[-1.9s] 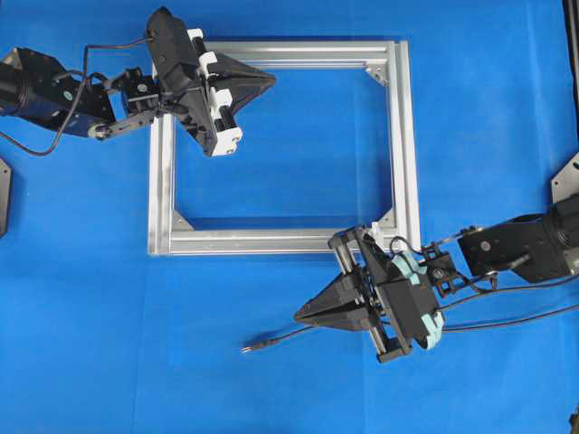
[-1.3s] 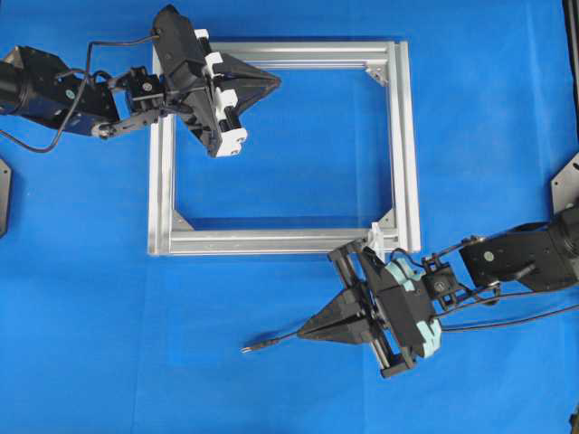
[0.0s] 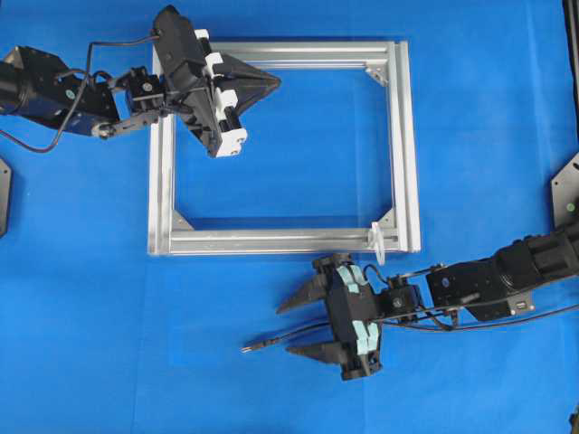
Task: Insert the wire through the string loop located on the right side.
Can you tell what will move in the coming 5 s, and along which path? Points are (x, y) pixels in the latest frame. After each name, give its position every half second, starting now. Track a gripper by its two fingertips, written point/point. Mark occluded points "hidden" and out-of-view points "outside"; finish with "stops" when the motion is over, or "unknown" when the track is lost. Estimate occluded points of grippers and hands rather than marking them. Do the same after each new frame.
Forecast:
black wire with plug: (407, 326) (406, 326) (404, 327) (406, 327) (406, 327) (406, 327) (434, 307) (471, 283) (487, 266) (484, 249) (482, 241)
robot's left gripper: (274, 83)/(275, 87) (274, 84)/(275, 87) (273, 83)/(275, 87) (273, 84)/(275, 87) (273, 84)/(274, 88) (273, 85)/(274, 88) (272, 90)/(273, 93) (270, 92)/(272, 96) stops
robot's right gripper: (279, 353)/(273, 316) (277, 334)/(276, 333) (276, 338)/(275, 337) (280, 339)/(280, 337) (280, 339)/(280, 337) (280, 339)/(280, 337) (325, 319)/(325, 317) (411, 287)/(410, 286) (440, 275)/(440, 273) (433, 254)/(433, 252) (430, 242)/(430, 240)

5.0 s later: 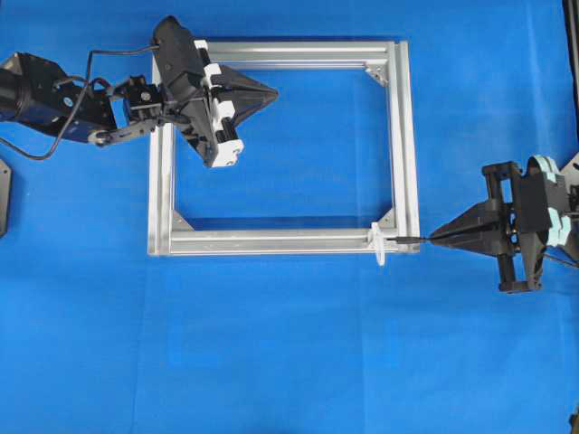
black wire with plug: (482, 241) (482, 241) (482, 241) (481, 243) (478, 246) (467, 252) (454, 259) stops
robot's left gripper: (270, 95)/(272, 99) (270, 96)/(272, 99) (270, 96)/(272, 99) (270, 96)/(272, 99) (270, 96)/(272, 99) (270, 96)/(272, 99) (271, 98)/(272, 101) (272, 128)/(273, 132) (259, 254)/(259, 258) (276, 268)/(275, 273) (331, 265)/(331, 270)
robot's right gripper: (430, 242)/(430, 240) (430, 241)/(430, 240) (430, 241)/(429, 240) (426, 243)/(426, 241) (426, 243)/(426, 241) (391, 250)/(391, 249) (372, 255)/(372, 253) stops

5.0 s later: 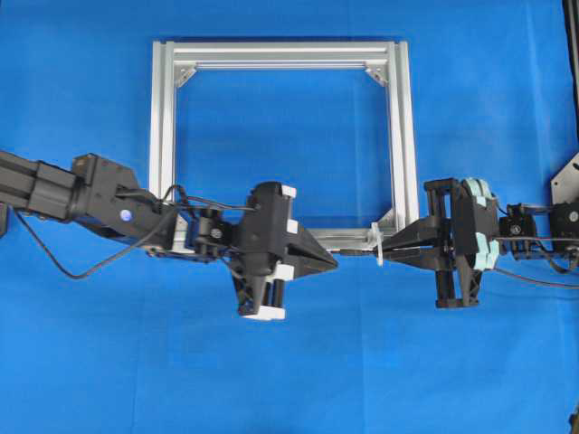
black wire with plug: (454, 259) (454, 259) (454, 259) (454, 259) (454, 259) (454, 259) (454, 259) (454, 259) (454, 259) (453, 259) (441, 259)
robot's left gripper: (330, 265)/(330, 269) (348, 251)/(345, 289) (353, 236)/(349, 295) (355, 234)/(353, 290) (356, 233)/(354, 289) (356, 234)/(354, 290) (356, 234)/(354, 290) (355, 242)/(354, 281) (353, 256)/(353, 264) stops
robot's right gripper: (372, 254)/(372, 253) (372, 254)/(372, 253) (372, 255)/(372, 253) (372, 254)/(372, 253) (372, 254)/(372, 253) (372, 254)/(372, 253) (372, 254)/(372, 253) (372, 255)/(372, 253) (372, 255)/(372, 253) (372, 255)/(372, 253) (373, 275)/(372, 230)

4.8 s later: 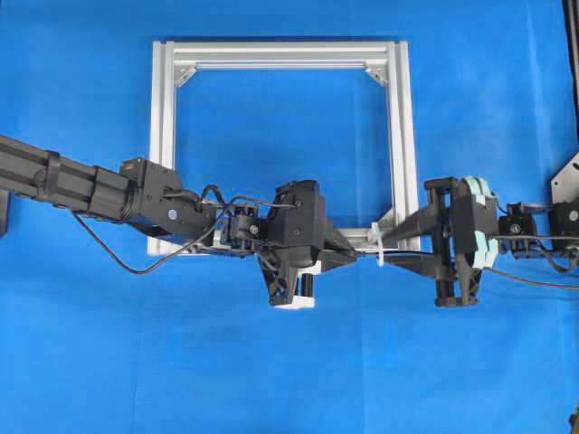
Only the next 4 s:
black wire with plug: (452, 259) (419, 259) (385, 259) (358, 256) (345, 252) (356, 249) (369, 247) stops
robot's left gripper: (350, 256)/(350, 264) (342, 254)/(342, 262) (245, 237)/(244, 246) (150, 228)/(149, 237) (136, 232)/(135, 240) (133, 209)/(127, 265) (131, 208)/(123, 262) (127, 202)/(116, 259) (127, 202)/(116, 259)
robot's right gripper: (372, 262)/(372, 244) (383, 279)/(381, 225) (393, 276)/(391, 222) (393, 276)/(392, 222) (393, 276)/(392, 222) (393, 276)/(392, 222) (402, 278)/(395, 219) (415, 285)/(404, 223) (414, 286)/(403, 223)

